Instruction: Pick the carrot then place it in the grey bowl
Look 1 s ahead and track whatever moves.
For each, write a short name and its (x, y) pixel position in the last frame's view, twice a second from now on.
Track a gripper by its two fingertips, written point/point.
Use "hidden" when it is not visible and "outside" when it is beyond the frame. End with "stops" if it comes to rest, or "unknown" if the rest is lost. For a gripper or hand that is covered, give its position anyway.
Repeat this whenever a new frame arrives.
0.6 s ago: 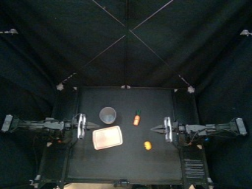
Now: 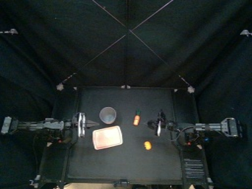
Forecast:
right gripper: (143, 124)/(144, 123) (138, 125)/(142, 120) (133, 122)/(140, 120)

